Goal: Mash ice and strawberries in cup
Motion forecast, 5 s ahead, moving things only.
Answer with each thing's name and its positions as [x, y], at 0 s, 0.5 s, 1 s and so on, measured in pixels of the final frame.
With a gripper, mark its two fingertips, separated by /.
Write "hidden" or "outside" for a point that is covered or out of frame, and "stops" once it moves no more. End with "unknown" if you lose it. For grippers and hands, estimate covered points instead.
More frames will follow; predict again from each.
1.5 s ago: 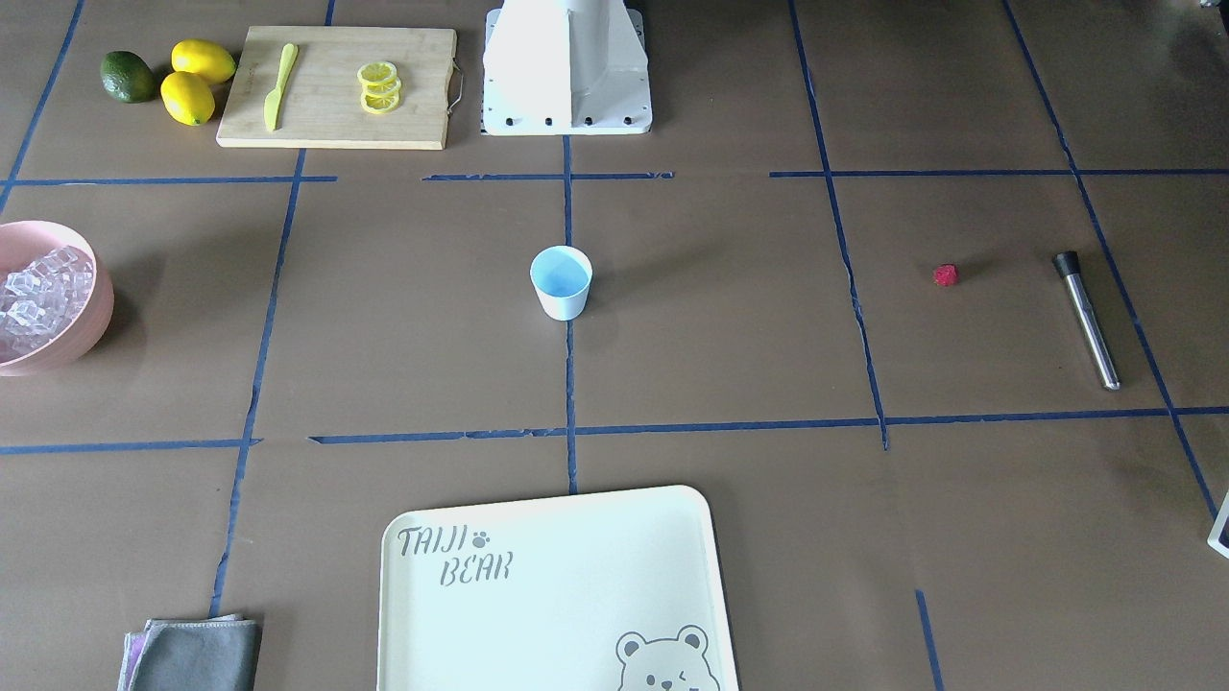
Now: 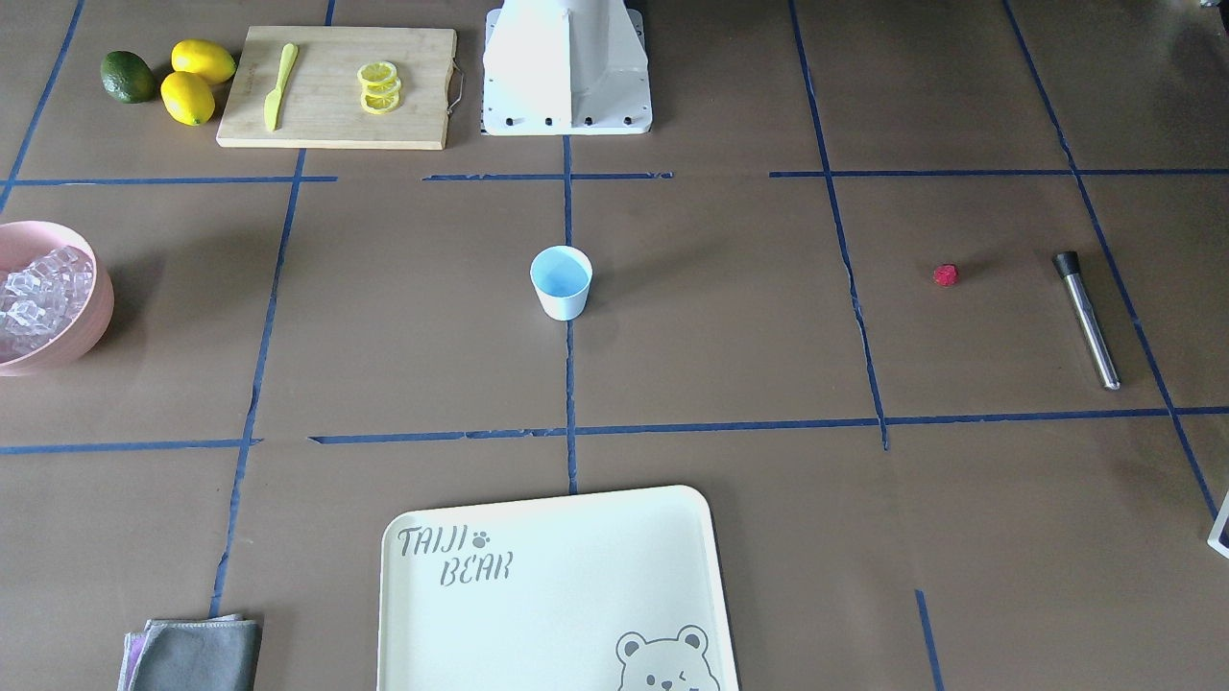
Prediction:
clear ice cube: [23, 282] [23, 282] [23, 282] [23, 282] [23, 282] [22, 277] [20, 268] [46, 258] [89, 248] [233, 251] [380, 254]
robot's right gripper: outside [39, 285]/outside [60, 274]/outside [62, 274]/outside [52, 275]/outside [42, 280]/[10, 285] [36, 279]/[15, 283] [42, 251]/[20, 256] [104, 242]/[80, 247] [279, 237]/[256, 244] [414, 253]/[393, 259]

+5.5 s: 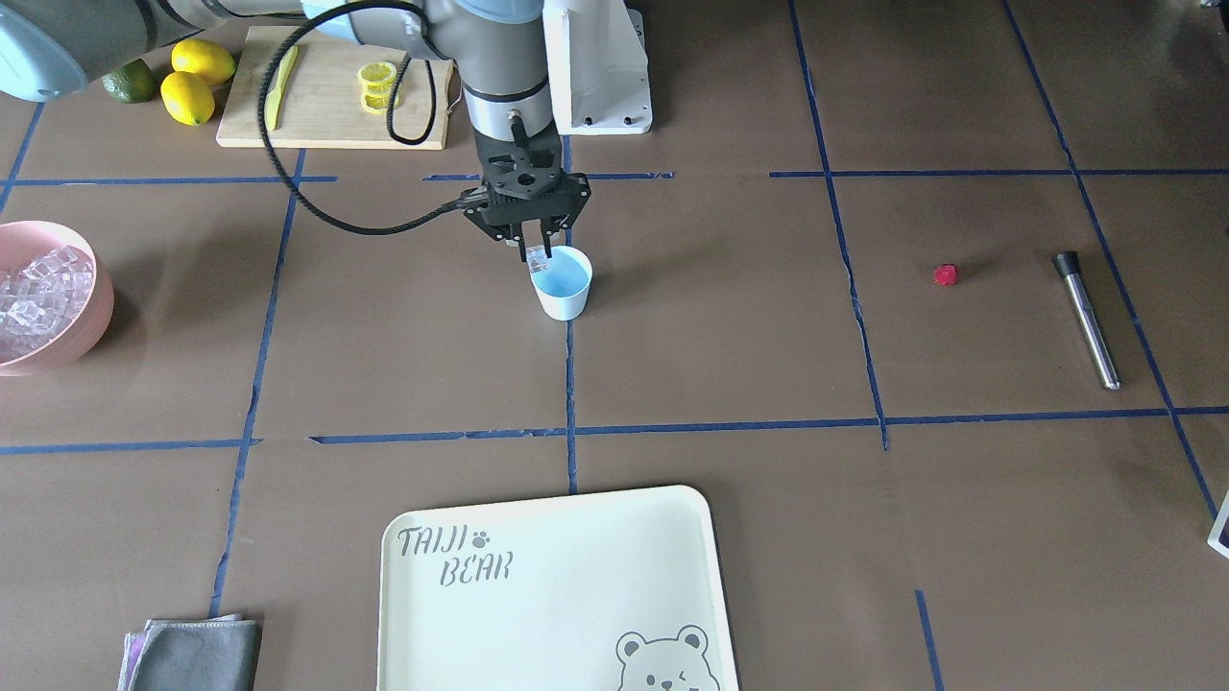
clear ice cube: [538, 257] [553, 257] [562, 262] [562, 277] [561, 291] stops
robot's right gripper: [548, 262]/[529, 265] [577, 264]/[559, 267] [573, 264]/[550, 267] [595, 254]/[526, 262] [531, 294]/[454, 302] [326, 300]/[238, 319] [138, 273]/[48, 301] [75, 266]/outside [62, 285]/outside [61, 291]/[1, 307] [65, 296]/[5, 310]

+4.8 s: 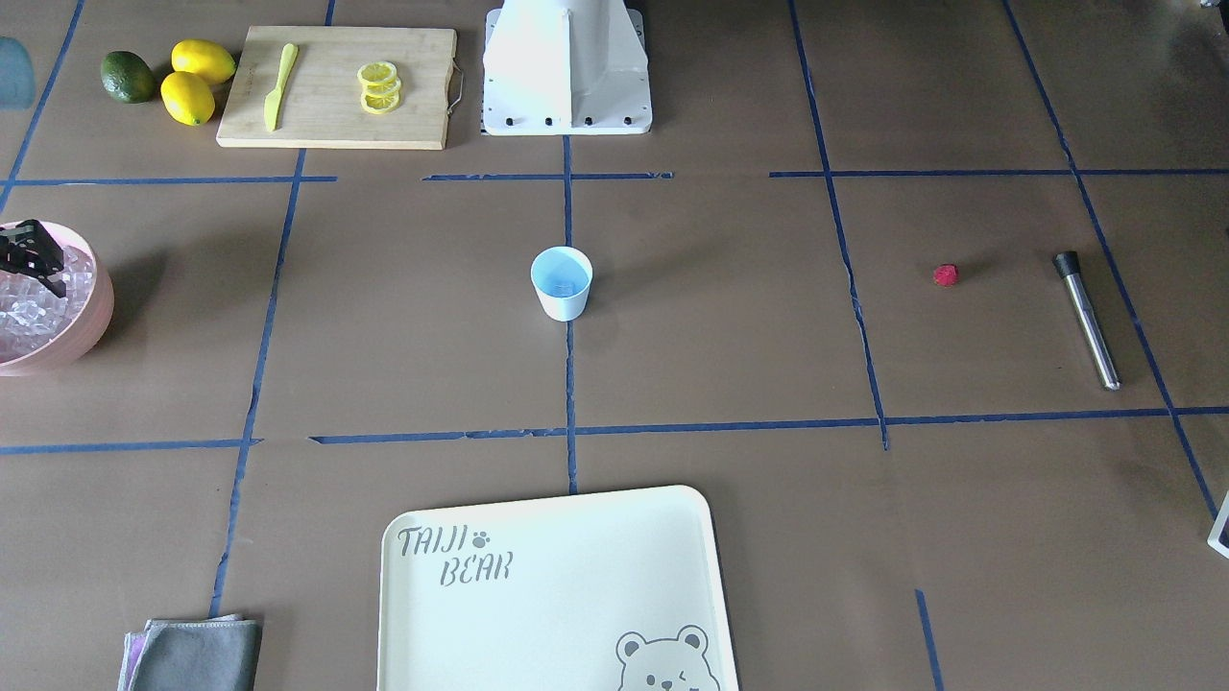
clear ice cube: [27, 313] [27, 313] [27, 313] [27, 313] [27, 309] [25, 300] [55, 292] [159, 285] [335, 276] [496, 267] [563, 258]
robot's right gripper: [63, 295]/[3, 309] [66, 298]/[10, 312] [65, 301]/[11, 314] [63, 303]/[12, 315] [53, 306]/[24, 313] [48, 304]/[23, 310] [62, 287]/[33, 293] [181, 283]/[152, 288] [364, 274]/[338, 278] [517, 277]/[493, 278] [576, 271]/[554, 271]

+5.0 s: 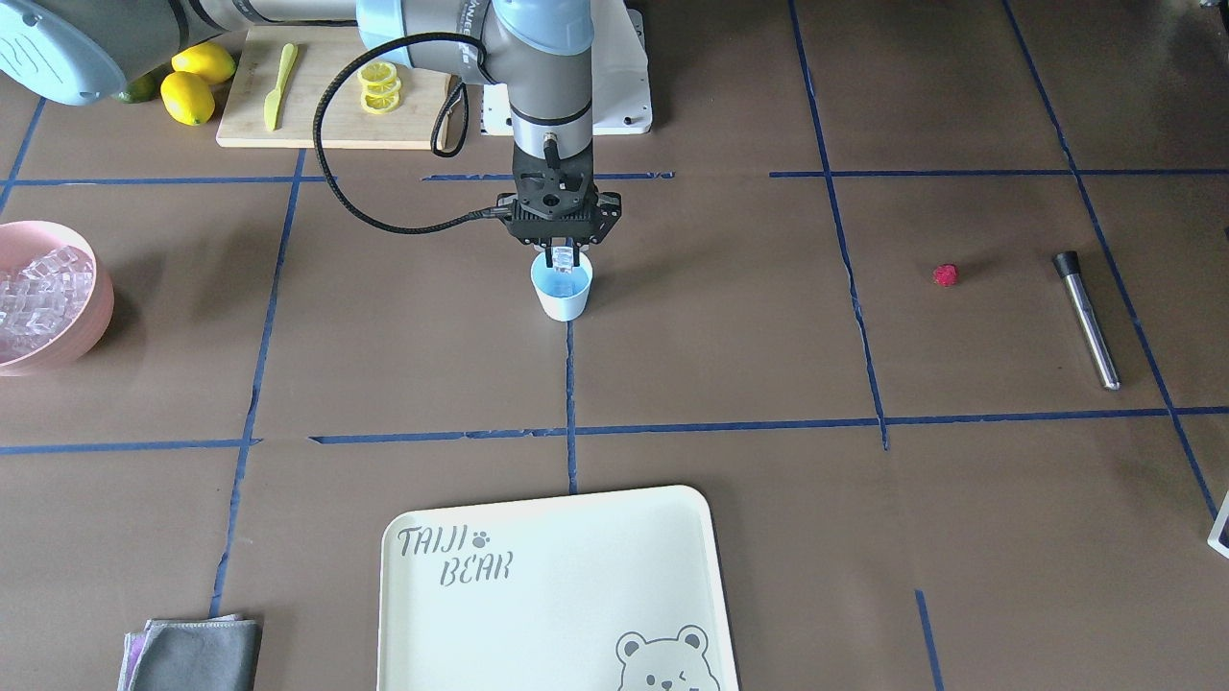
clear ice cube: [563, 257] [562, 275] [561, 292] stops
robot's right gripper: [575, 271]/[553, 271] [573, 276]/[549, 275] [588, 273]/[526, 273] [479, 297]/[400, 302] [238, 303]/[147, 322] [78, 291]/outside [37, 296]/outside [17, 303]/outside [22, 306]/outside [21, 308]/outside [11, 314]/outside

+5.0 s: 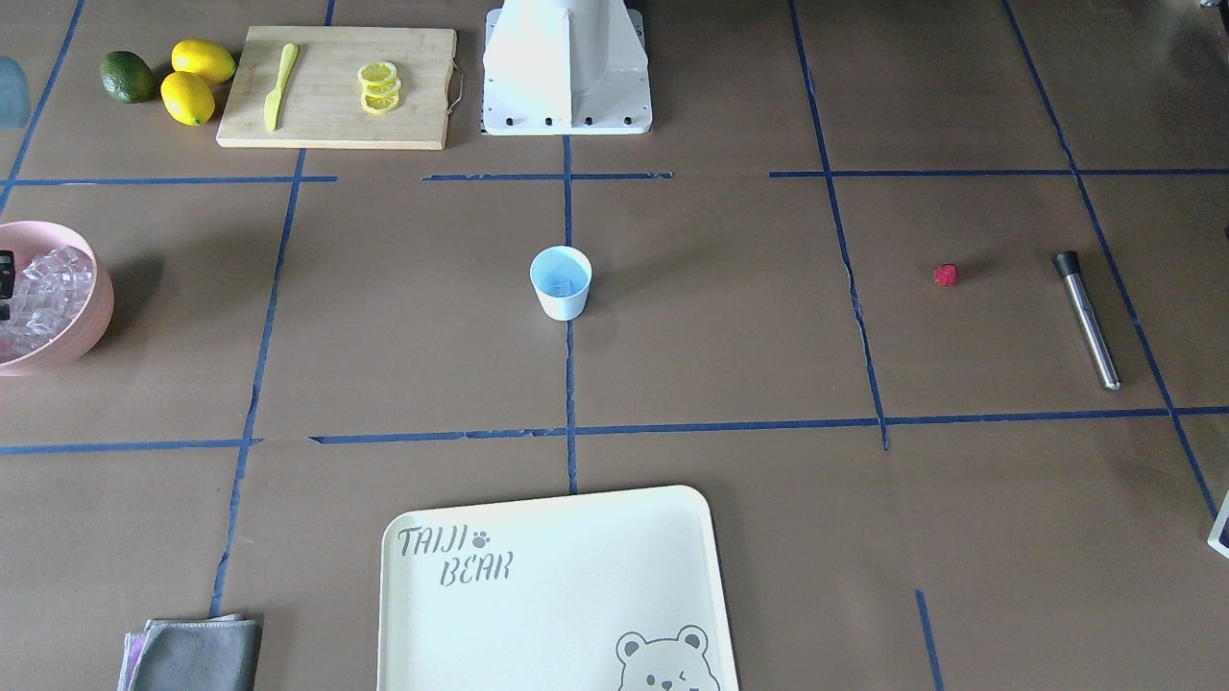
clear ice cube: hidden [2, 309] [115, 315] [246, 308] [384, 287] [521, 266] [557, 268] [558, 277] stops
robot's right gripper: [12, 314]/outside [14, 308]/outside [95, 314]/[73, 318] [302, 308]/[282, 311] [474, 296]/[456, 298] [559, 282]/[542, 282] [570, 278]/[552, 278] [591, 274]/[526, 275] [533, 311]/[459, 312] [329, 349]/[245, 365] [77, 314]/outside

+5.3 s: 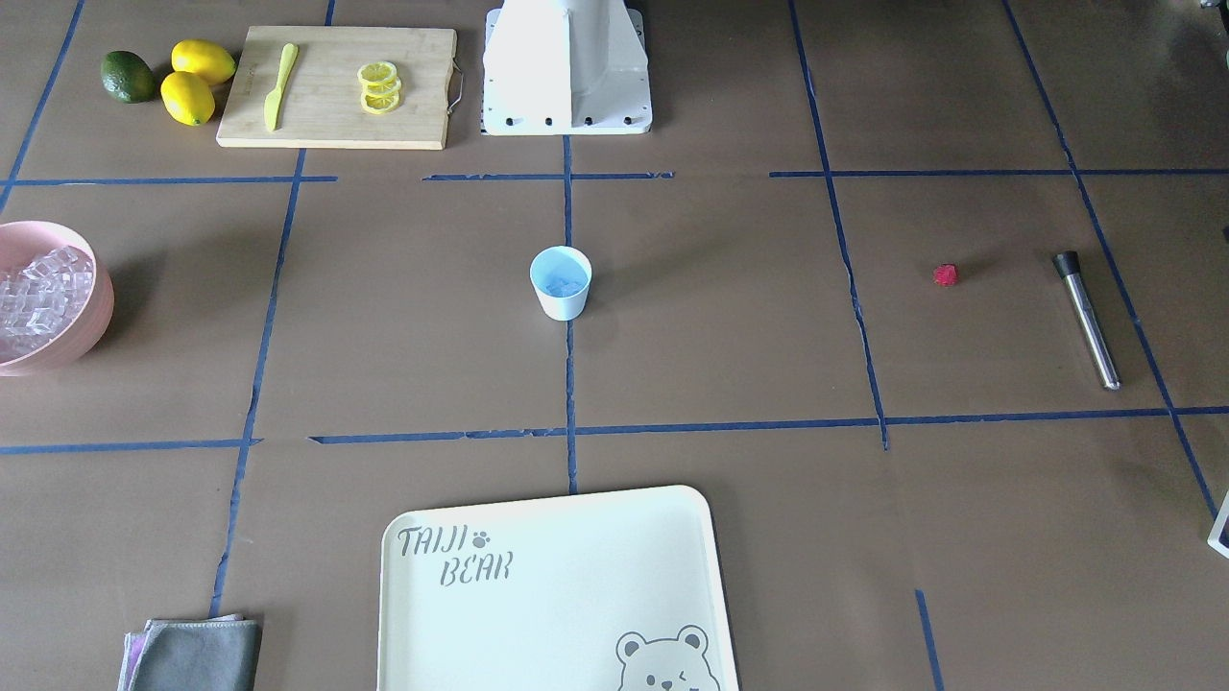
red strawberry: [945, 274] [945, 274] [945, 274] [945, 274] [945, 274] [945, 274] [945, 274] [945, 274] [945, 274] [929, 277] [906, 280]
robot's left gripper: outside/[1227, 237] outside/[1227, 237] outside outside/[1222, 275] [1162, 309]/[1093, 293] [1021, 304]/[961, 296] [978, 279]/[920, 273] [976, 275]/[918, 269] [974, 276]/[917, 272] [957, 279]/[924, 276] [941, 278]/[921, 277]

